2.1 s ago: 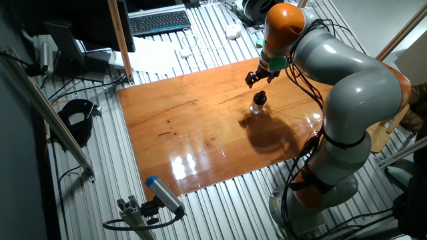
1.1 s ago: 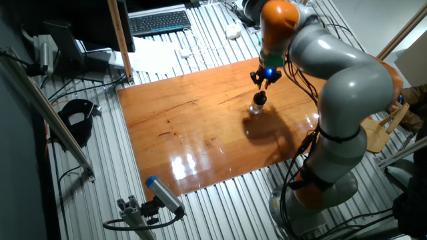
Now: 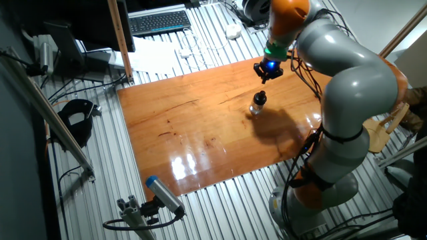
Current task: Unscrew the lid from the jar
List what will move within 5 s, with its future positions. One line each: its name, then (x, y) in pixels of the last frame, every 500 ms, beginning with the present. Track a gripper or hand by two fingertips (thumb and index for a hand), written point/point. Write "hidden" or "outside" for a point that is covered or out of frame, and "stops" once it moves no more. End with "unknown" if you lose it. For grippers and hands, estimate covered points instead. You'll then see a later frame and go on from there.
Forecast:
gripper: (263, 81)/(263, 81) (261, 79)/(261, 79) (258, 78)/(258, 78) (259, 78)/(259, 78) (259, 78)/(259, 78) (258, 78)/(262, 78) (259, 81)/(270, 79) (260, 85)/(278, 84) (261, 85)/(278, 87) (260, 86)/(274, 90) (258, 87)/(271, 92)

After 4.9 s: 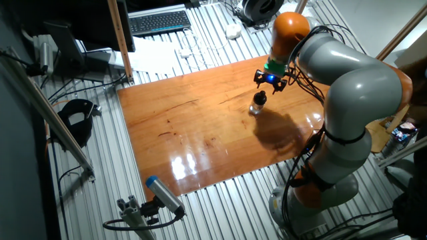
gripper: (258, 87)/(272, 92) (258, 85)/(272, 93) (258, 83)/(272, 94) (260, 85)/(271, 98) (258, 86)/(268, 99) (256, 87)/(267, 100) (256, 88)/(267, 101) (255, 90)/(266, 102) stops

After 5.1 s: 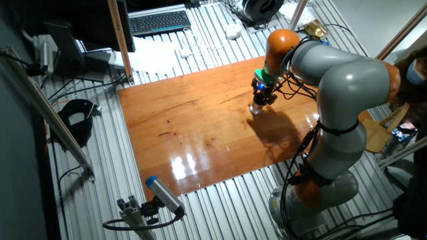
human hand on the right: outside outside (290, 103)/(284, 108) (263, 102)/(255, 108) (258, 102)/(250, 107) stops
gripper: (254, 93)/(264, 103) (254, 94)/(263, 103) (254, 95)/(263, 102) (254, 95)/(264, 102) (253, 96)/(264, 101) (253, 96)/(265, 100) (253, 96)/(265, 98) (253, 97)/(265, 97) (253, 98)/(265, 96) stops

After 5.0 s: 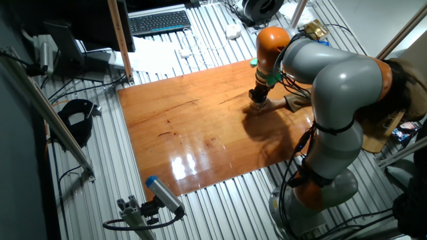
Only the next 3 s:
human hand on the right: (258, 101)/(250, 107) (258, 101)/(250, 107) (258, 100)/(250, 108) (258, 100)/(250, 108) (258, 100)/(250, 108) (258, 99)/(250, 109) (269, 89)/(267, 96)

